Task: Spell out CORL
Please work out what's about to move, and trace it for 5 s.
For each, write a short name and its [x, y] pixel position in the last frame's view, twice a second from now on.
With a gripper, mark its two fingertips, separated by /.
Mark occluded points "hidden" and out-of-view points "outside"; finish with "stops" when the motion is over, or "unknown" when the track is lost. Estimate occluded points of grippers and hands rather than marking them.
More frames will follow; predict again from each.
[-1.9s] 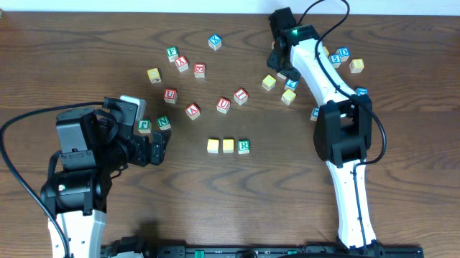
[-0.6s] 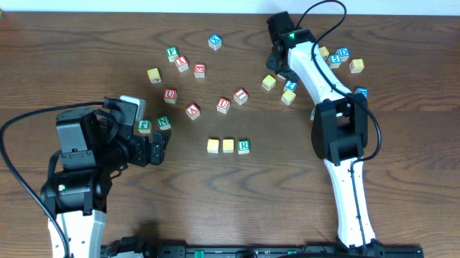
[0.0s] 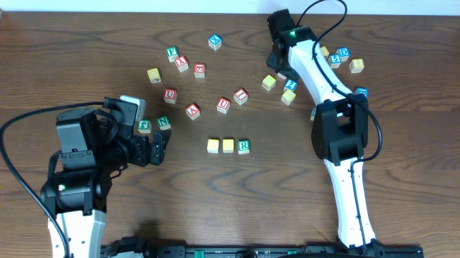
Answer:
blue L block: [283, 72] [283, 72] [286, 72] [288, 72] [290, 72] [272, 83] [270, 90] [272, 95] hidden hidden hidden
robot's right gripper: [280, 65]/[293, 73] [282, 66]/[292, 72] [284, 68]/[290, 71] [286, 71]/[292, 74] [289, 68]/[296, 69] [269, 79]/[276, 79] [264, 84]/[272, 84] [266, 101]/[274, 101] [256, 138]/[264, 138] [258, 145]/[265, 146] [257, 147]/[264, 147]

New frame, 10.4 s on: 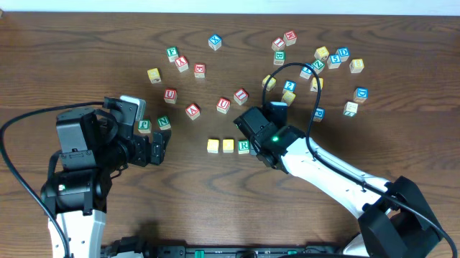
robot's right gripper: [266, 138]/[279, 138] [283, 147]/[283, 147] [277, 152]/[277, 152] [272, 151]/[272, 151] [269, 149]/[269, 149] [266, 147]/[267, 147] [263, 145]/[266, 146] [262, 145]/[264, 145] [265, 141]/[267, 141] stops

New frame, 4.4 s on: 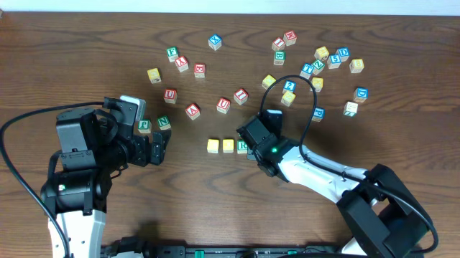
robot's right gripper: [264, 142]/[265, 142] [263, 142]/[264, 142] [264, 139]/[264, 139] [263, 138]/[263, 138] [261, 139]/[261, 139] [259, 140]/[259, 140] [258, 141]/[258, 141] [257, 141]/[257, 141] stops

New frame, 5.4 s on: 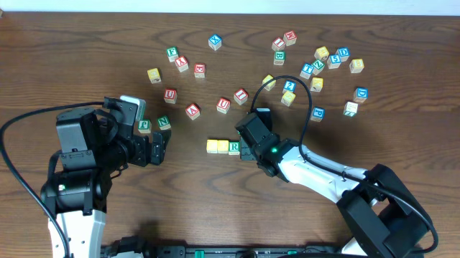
robot's right gripper: [252, 141]/[252, 141] [262, 141]/[262, 141] [272, 129]/[272, 129] [267, 125]/[267, 125] [259, 125]/[259, 125] [250, 127]/[250, 127] [242, 144]/[242, 144] [232, 159]/[232, 159] [232, 163]/[232, 163] [233, 161]/[233, 161] [234, 159]/[234, 159]

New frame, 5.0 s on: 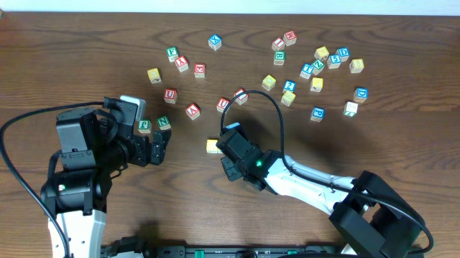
robot's right gripper: [234, 159]/[234, 159] [234, 158]/[234, 158] [234, 158]/[234, 158] [234, 157]/[234, 157] [234, 157]/[234, 157] [234, 157]/[234, 157] [234, 157]/[234, 157] [234, 156]/[234, 156] [234, 156]/[234, 156] [233, 159]/[233, 159] [232, 148]/[232, 148]

